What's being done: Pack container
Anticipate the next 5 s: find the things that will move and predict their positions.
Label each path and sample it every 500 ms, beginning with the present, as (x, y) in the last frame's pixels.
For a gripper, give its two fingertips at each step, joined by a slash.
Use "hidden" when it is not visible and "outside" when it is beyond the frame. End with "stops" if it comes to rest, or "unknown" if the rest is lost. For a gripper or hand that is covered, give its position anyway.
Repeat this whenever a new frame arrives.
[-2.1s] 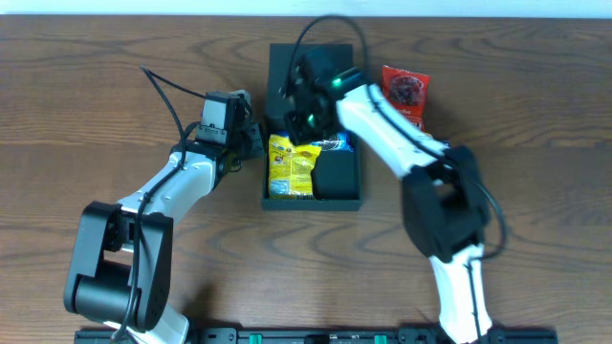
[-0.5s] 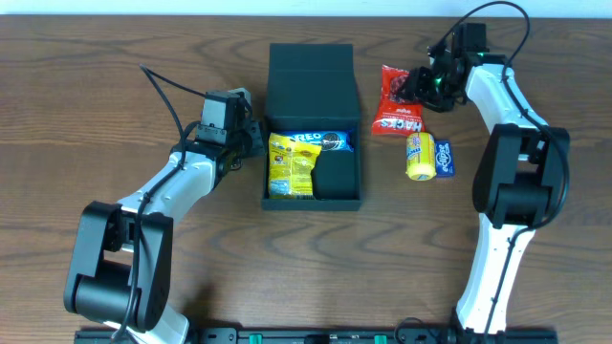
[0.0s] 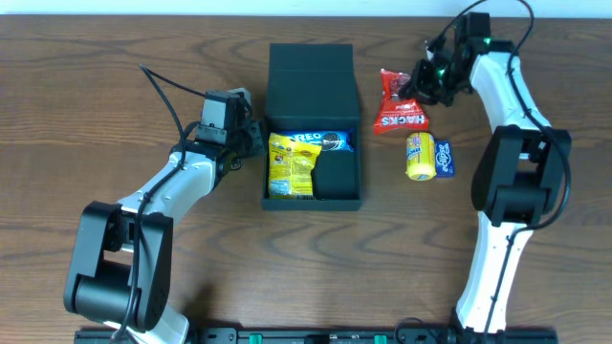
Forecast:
red Hacks candy bag: (400, 101) (409, 69) (353, 102) (297, 136) (287, 152) (294, 157) (302, 161) (305, 161) (301, 161) (292, 159) (290, 160)
robot's left gripper: (261, 132)/(261, 132) (259, 123)/(259, 123) (236, 113)/(236, 113) (235, 107)/(236, 107) stops
robot's right gripper: (403, 92)/(405, 93) (409, 56)/(411, 56) (312, 99)/(313, 99) (295, 128)/(296, 128) (286, 143)/(287, 143) (275, 137)/(308, 150) (289, 132)/(315, 138) (303, 152)/(330, 157) (310, 156)/(312, 157) (298, 150)/(298, 150) (287, 157)/(287, 157)

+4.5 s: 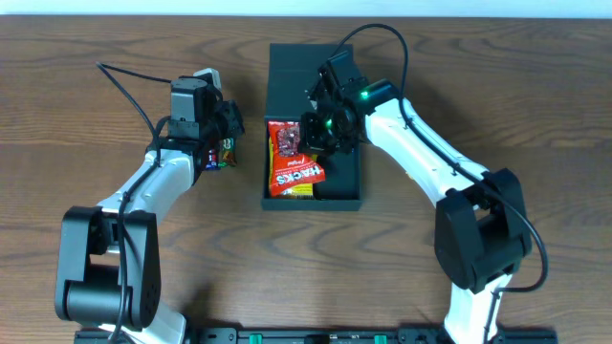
robot's left gripper: (235, 107)/(236, 107) (235, 108)/(236, 108) (235, 111)/(236, 110) (235, 111)/(236, 111) (241, 129)/(242, 128) (247, 133)/(247, 133) stops
robot's right gripper: (298, 150)/(298, 150) (287, 157)/(287, 157) (274, 170)/(313, 174) (308, 153)/(309, 153) (291, 146)/(291, 146) (296, 150)/(296, 150) (310, 130)/(310, 130) (300, 151)/(300, 151) (388, 126)/(388, 126) (413, 159)/(435, 160) (409, 154)/(435, 157)

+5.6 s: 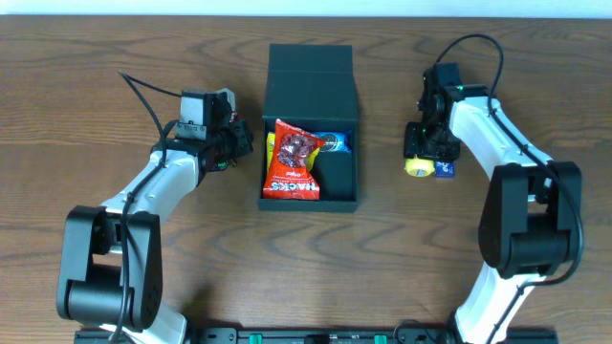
yellow candy bottle: (419, 154) (367, 151) (335, 159) (332, 173) (334, 176) stops
robot's right gripper: (408, 155)/(430, 158) (371, 128)/(395, 130) (318, 171)/(342, 169) (311, 173)/(343, 171) (330, 157)/(352, 156) (325, 152)/(325, 152) (312, 155)/(312, 155) (301, 150)/(301, 150) (305, 147)/(305, 147) (294, 149)/(294, 149) (291, 155)/(291, 155)

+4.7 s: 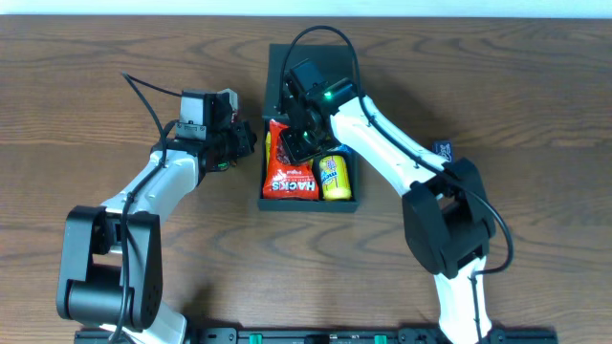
small blue gum pack: (444, 159) (444, 159) (444, 159) (443, 159) (442, 159) (437, 154) (401, 123) (347, 146) (346, 162) (348, 171) (348, 171)
robot's left gripper: (255, 135)/(255, 135) (255, 135)/(255, 135) (255, 135)/(255, 135) (255, 135)/(255, 135) (255, 135)/(255, 135) (255, 135)/(255, 135) (255, 135)/(255, 135) (255, 135)/(255, 135) (255, 135)/(255, 135) (254, 137)/(255, 137) (239, 132)/(239, 132)
robot's right gripper: (293, 158)/(293, 158) (295, 147)/(295, 147) (409, 83)/(409, 83) (444, 142)/(470, 143) (431, 164)/(456, 165) (432, 167)/(447, 168) (390, 128)/(405, 128) (337, 158)/(351, 153) (331, 170)/(361, 161) (333, 171)/(365, 161) (339, 163)/(358, 158)

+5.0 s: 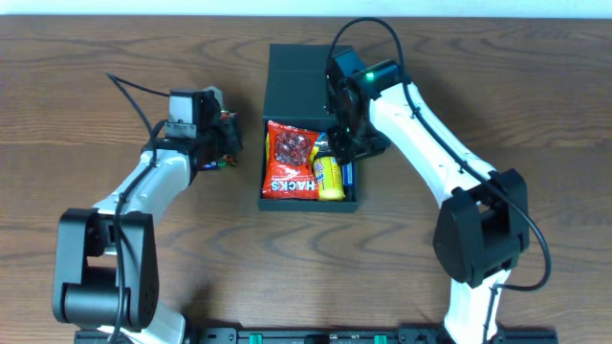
red and green snack bar: (229, 139) (229, 139) (229, 139) (229, 138) (230, 136) (276, 143) (334, 153) (348, 170) stops
robot's left gripper: (234, 131)/(235, 131) (210, 129)/(228, 129) (218, 131)/(230, 132) (224, 133)/(237, 135) (227, 132)/(234, 133) (252, 102)/(260, 104) (327, 152)/(334, 154) (332, 157)/(353, 157) (257, 105)/(289, 106) (181, 144)/(212, 142) (189, 159)/(219, 156)
robot's right gripper: (339, 163)/(359, 157) (344, 153)/(364, 148) (365, 137)/(386, 136) (358, 138)/(378, 136) (371, 132)/(392, 131) (410, 111)/(434, 109) (411, 116)/(435, 113) (411, 119)/(435, 116) (410, 118)/(436, 115) (409, 116)/(437, 113) (407, 112)/(438, 109)

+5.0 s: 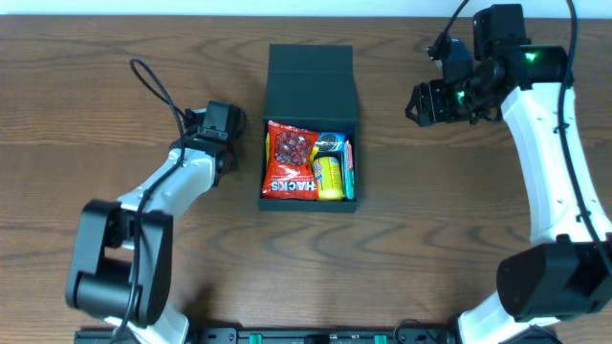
purple Dairy Milk bar: hidden hidden hidden hidden (284, 98) (330, 140) (338, 156) hidden hidden hidden (339, 162)
robot's left gripper: (189, 159)/(219, 156) (196, 154)/(224, 153) (203, 154)/(220, 153) (206, 152)/(217, 151) (259, 108)/(271, 109) (322, 154)/(333, 157) (331, 170)/(341, 171) (323, 172)/(357, 174) (324, 133)/(334, 134) (242, 74)/(243, 74) (233, 78)/(234, 78)
robot's right gripper: (407, 112)/(438, 109) (409, 114)/(439, 110) (409, 114)/(440, 109) (408, 110)/(440, 106) (423, 107)/(456, 105) (422, 109)/(455, 107) (421, 110)/(454, 108) (421, 110)/(455, 108) (425, 106)/(450, 105) (419, 80)/(419, 80) (371, 109)/(371, 109)

